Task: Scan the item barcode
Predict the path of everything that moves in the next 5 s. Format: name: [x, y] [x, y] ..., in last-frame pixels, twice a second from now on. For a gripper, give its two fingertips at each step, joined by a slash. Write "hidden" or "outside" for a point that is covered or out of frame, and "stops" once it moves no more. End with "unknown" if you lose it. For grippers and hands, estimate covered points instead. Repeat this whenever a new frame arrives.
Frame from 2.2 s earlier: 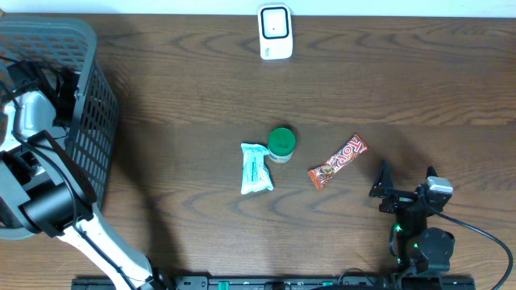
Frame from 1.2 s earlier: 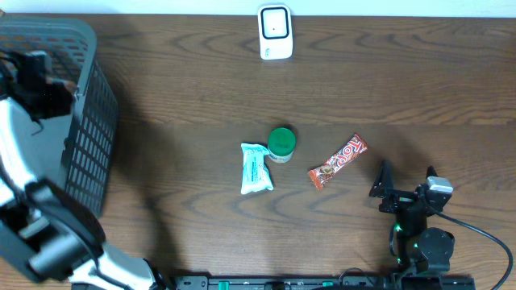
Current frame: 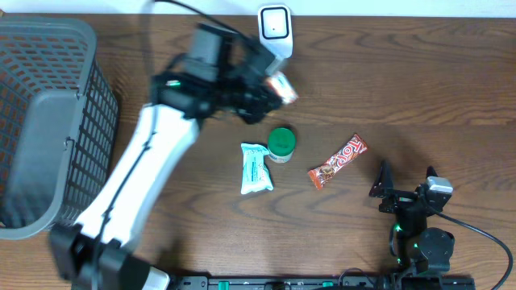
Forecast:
small orange box: [280, 88] [336, 126] [331, 145] [327, 147] [327, 147] hidden hidden [320, 135] [316, 132] stops
robot's left gripper: [269, 92]/[281, 103] [324, 125]/[332, 137] [315, 133]/[333, 159] [319, 110]/[337, 133] [332, 128]/[333, 129] [337, 153]/[338, 154] [335, 154]/[335, 155] [323, 139]/[324, 140] [329, 124]/[330, 125] [317, 124]/[318, 125] [311, 130]/[312, 131]

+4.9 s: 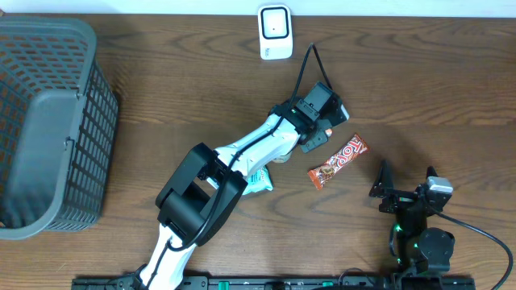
robot's left gripper: [311, 130]/[312, 131] [310, 132]/[311, 133] [303, 136]/[303, 138] [289, 71]/[318, 110] [138, 4]/[214, 21] [25, 8]/[105, 6] [8, 26]/[92, 22] outside/[60, 72] outside/[66, 80] stops
robot's right gripper: [385, 160]/[426, 166] [385, 160]/[426, 166] [385, 160]/[426, 166] [385, 160]/[426, 166] [380, 161]/[422, 165] [356, 160]/[394, 154] [323, 135]/[361, 125] [304, 130]/[340, 121] [306, 123]/[342, 114] [302, 134]/[336, 122] [297, 133]/[329, 122]

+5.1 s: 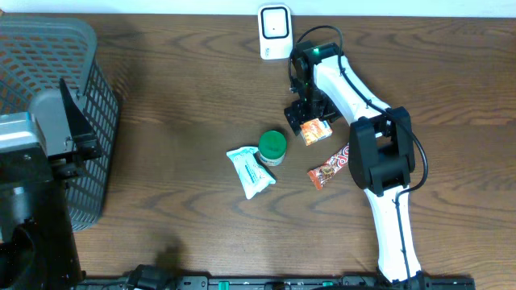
small orange box: [315, 130] [313, 130] [317, 118] [302, 114] [294, 114] [290, 114] hidden hidden hidden hidden hidden
robot's left gripper: outside/[67, 80] outside/[67, 80] outside/[68, 80] outside/[71, 80] outside/[76, 80] outside/[77, 81] outside/[83, 86] [50, 145]/[119, 157] [62, 204]/[118, 225] stops
robot's right gripper: [297, 133]/[329, 122] [300, 129]/[314, 123] [302, 113]/[316, 108] [286, 108]/[304, 107] [278, 110]/[290, 110] [281, 94]/[292, 93] [276, 21]/[288, 20] outside [269, 9]/[280, 8] outside [298, 12]/[311, 10]

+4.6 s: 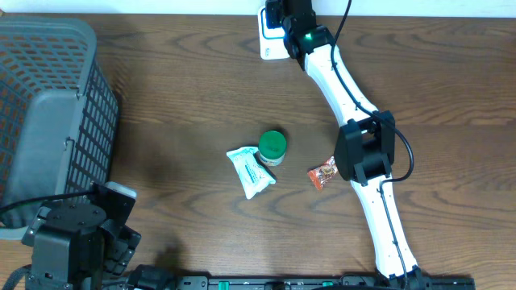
small orange box: hidden hidden [468, 80] hidden hidden hidden hidden [511, 201] stops
robot's right gripper: outside [326, 12]/[339, 10] [480, 65]/[494, 68] [502, 161]/outside outside [466, 113]/[496, 142] [356, 108]/[392, 119] [323, 123]/[364, 116] [328, 129]/[376, 121] [309, 175]/[347, 160] [303, 183]/[330, 165]

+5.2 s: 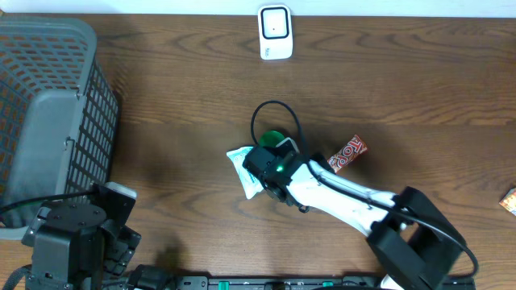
green-lidded white jar: [272, 148] [275, 148] [277, 148] [277, 149] [277, 150] [277, 151] [277, 151] [279, 152] [280, 152] [280, 152] [286, 147]
robot's right gripper: [298, 185]/[326, 167] [302, 180]/[329, 164] [305, 182]/[333, 168] [278, 179]/[314, 161] [243, 138]/[287, 135] [258, 121]/[289, 145] [256, 127]/[287, 151] [263, 127]/[296, 150] [266, 129]/[299, 152] [270, 144]/[296, 160] [276, 144]/[298, 147]

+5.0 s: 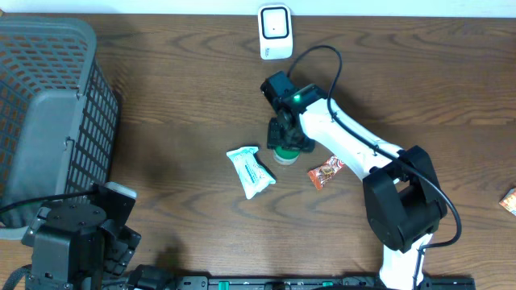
green-lidded white jar: [286, 147] [290, 143] [293, 139] [293, 139] [293, 139] [293, 139] [293, 138] [293, 137] stops
robot's right gripper: [276, 144]/[298, 147] [284, 143]/[308, 124] [272, 123]/[314, 121] [284, 135]/[317, 162] [293, 110]/[300, 148] [289, 111]/[295, 145] [288, 129]/[297, 154] [285, 136]/[305, 145] [281, 147]/[310, 134] [277, 133]/[316, 126] [273, 132]/[311, 132]

